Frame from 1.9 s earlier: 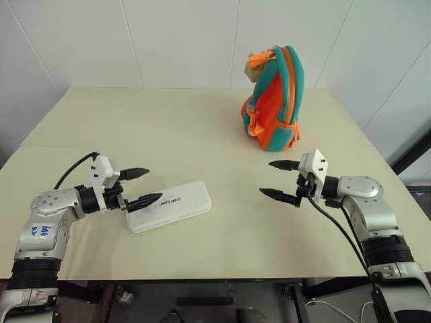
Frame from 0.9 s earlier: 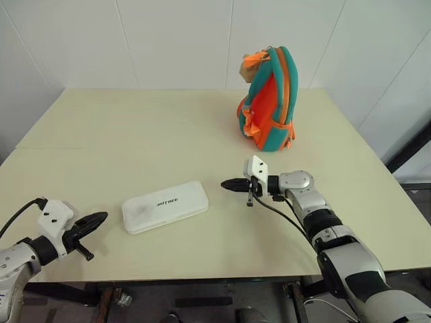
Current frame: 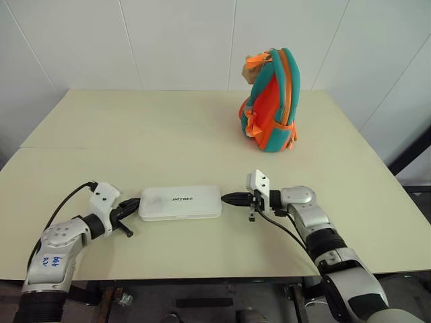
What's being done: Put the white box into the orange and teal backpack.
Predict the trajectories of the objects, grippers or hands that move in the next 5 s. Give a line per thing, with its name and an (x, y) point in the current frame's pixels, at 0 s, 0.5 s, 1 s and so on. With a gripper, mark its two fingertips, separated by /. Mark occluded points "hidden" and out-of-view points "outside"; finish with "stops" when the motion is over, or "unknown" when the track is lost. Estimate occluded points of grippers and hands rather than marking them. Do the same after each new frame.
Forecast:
white box: (181, 203) (203, 204) (213, 205) (213, 205) (213, 205) (212, 207) (214, 208) (214, 204) (199, 196) (190, 193) (185, 192)
orange and teal backpack: (271, 102) (276, 104) (273, 103) (273, 103) (276, 103) (277, 104) (279, 104) (278, 104) (269, 100) (263, 100) (259, 100)
beige plush zipper charm: (253, 71) (258, 73) (255, 71) (255, 70) (257, 70) (258, 71) (259, 71) (259, 72) (250, 69) (245, 68) (244, 68)
left gripper: (141, 199)/(141, 202) (164, 198)/(164, 201) (157, 199)/(171, 215) (170, 206)/(180, 208) (180, 209)/(189, 204) (189, 209)/(197, 203) (196, 211)/(203, 207) (198, 212)/(204, 209) (187, 206)/(192, 202) (179, 205)/(184, 201) (176, 205)/(181, 201)
right gripper: (221, 197)/(221, 199) (242, 200)/(242, 202) (256, 178)/(248, 201) (256, 196)/(250, 218) (254, 202)/(248, 225) (251, 203)/(244, 228) (254, 201)/(247, 226) (271, 173)/(260, 194) (286, 113)/(272, 127) (279, 102)/(264, 115) (265, 105)/(255, 118)

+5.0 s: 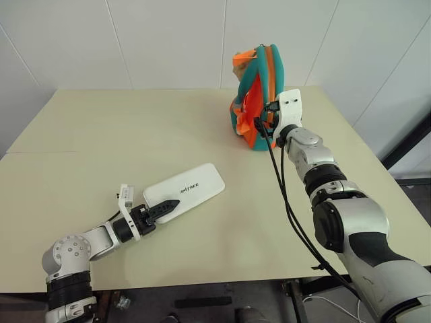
white box: (185, 192) (191, 191) (198, 189) (201, 187) (204, 185) (203, 184) (186, 184) (169, 179) (148, 168) (127, 157) (135, 149)
orange and teal backpack: (259, 100) (276, 109) (303, 124) (318, 133) (333, 142) (341, 146) (337, 142) (315, 145) (283, 151) (251, 158) (244, 160)
beige plush zipper charm: (244, 68) (251, 77) (269, 91) (282, 98) (296, 105) (302, 109) (296, 106) (277, 119) (249, 143) (220, 166) (211, 174)
left gripper: (176, 205)/(181, 201) (181, 204)/(186, 200) (187, 202)/(192, 198) (190, 200)/(195, 196) (193, 198)/(198, 193) (192, 197)/(196, 192) (177, 198)/(182, 194) (162, 195)/(166, 191) (141, 190)/(146, 184) (121, 185)/(125, 178) (126, 180)/(131, 175)
right gripper: (265, 105)/(255, 118) (294, 120)/(286, 127) (330, 139)/(322, 145) (343, 151)/(327, 163) (356, 164)/(332, 180) (332, 164)/(308, 183) (294, 139)/(274, 149) (275, 143)/(261, 148) (261, 159)/(252, 164) (248, 175)/(242, 180) (244, 182)/(239, 187)

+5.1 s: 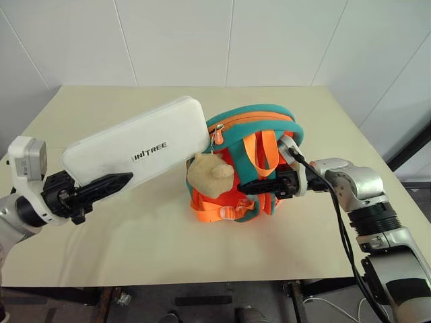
white box: (138, 148) (156, 172) (203, 159) hidden hidden hidden hidden hidden hidden hidden hidden
orange and teal backpack: (244, 161) (250, 164) (252, 164) (251, 161) (246, 162) stops
beige plush zipper charm: (210, 175) (224, 179) (218, 184) (217, 174) (215, 174) (220, 178) (227, 176) (217, 164) (220, 176) (216, 176) (225, 176)
left gripper: (128, 180)/(133, 174) (143, 192)/(149, 196) (190, 170)/(195, 177) (224, 166)/(227, 175) (185, 158)/(189, 186) (194, 159)/(197, 193) (215, 164)/(219, 197) (205, 159)/(207, 172) (178, 146)/(181, 156) (191, 155)/(196, 186) (215, 164)/(220, 199)
right gripper: (244, 182)/(238, 188) (255, 186)/(250, 192) (251, 186)/(245, 192) (249, 184)/(244, 190) (249, 184)/(244, 190) (252, 185)/(246, 191) (251, 185)/(246, 191) (248, 184)/(242, 190) stops

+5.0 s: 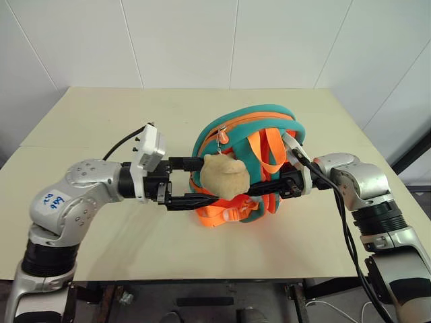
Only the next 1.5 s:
orange and teal backpack: (246, 163) (244, 162) (237, 164) (246, 167)
beige plush zipper charm: (225, 176) (203, 164) (154, 183) (184, 203)
left gripper: (215, 164)/(220, 199) (193, 161)/(197, 168) (146, 182)/(149, 188) (178, 201)/(182, 209)

